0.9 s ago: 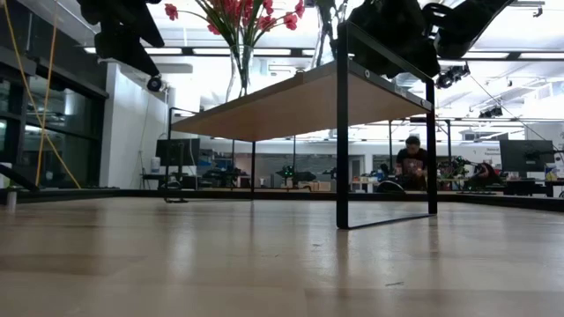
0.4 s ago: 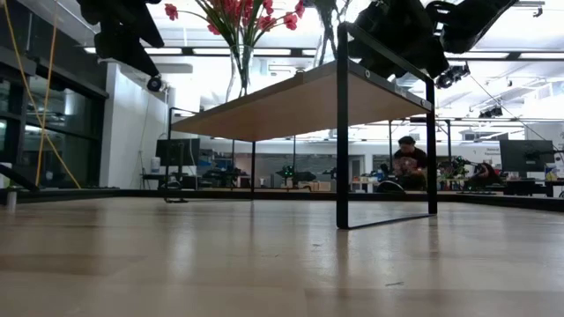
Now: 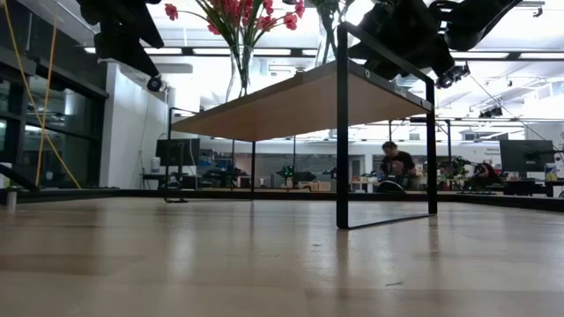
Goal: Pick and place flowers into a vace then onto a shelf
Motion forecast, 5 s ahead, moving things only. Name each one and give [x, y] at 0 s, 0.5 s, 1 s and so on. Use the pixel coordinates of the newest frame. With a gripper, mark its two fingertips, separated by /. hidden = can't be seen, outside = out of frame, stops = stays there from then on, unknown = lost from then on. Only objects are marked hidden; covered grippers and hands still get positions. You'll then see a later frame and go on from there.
robot's left gripper: [158, 76]/[164, 47] [158, 76]/[164, 47] [155, 78]/[161, 50] [154, 79]/[160, 51] [150, 71]/[155, 41] [139, 37]/outside [127, 27]/outside [125, 47]/[110, 6] [133, 62]/[116, 25] [139, 65]/[122, 28] [137, 47]/[108, 6]
robot's right gripper: [346, 53]/[328, 78] [357, 58]/[338, 85] [368, 70]/[355, 96] [386, 69]/[378, 92] [413, 45]/[411, 65] [451, 22]/[454, 40] outside/[495, 19] outside/[490, 18] [465, 17]/[453, 44] [457, 19]/[440, 51] outside/[446, 31]

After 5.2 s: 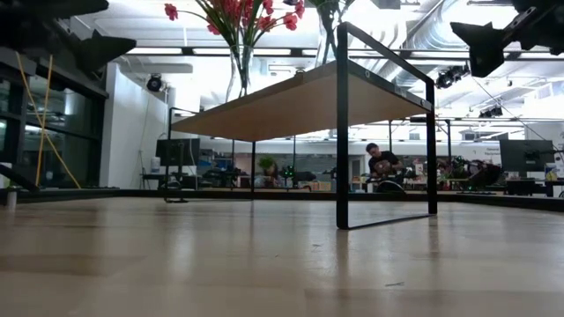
robot's left gripper: [136, 45]/[104, 3] [136, 48]/[104, 10] [140, 65]/[109, 32] [143, 76]/[112, 47] [144, 77]/[115, 49] stops
robot's right gripper: outside/[451, 25] outside/[445, 34] [473, 3]/[444, 40] [470, 15]/[443, 50] [469, 49]/[443, 79] [483, 33]/[450, 68] [483, 38]/[450, 72] [482, 42]/[449, 75] stops

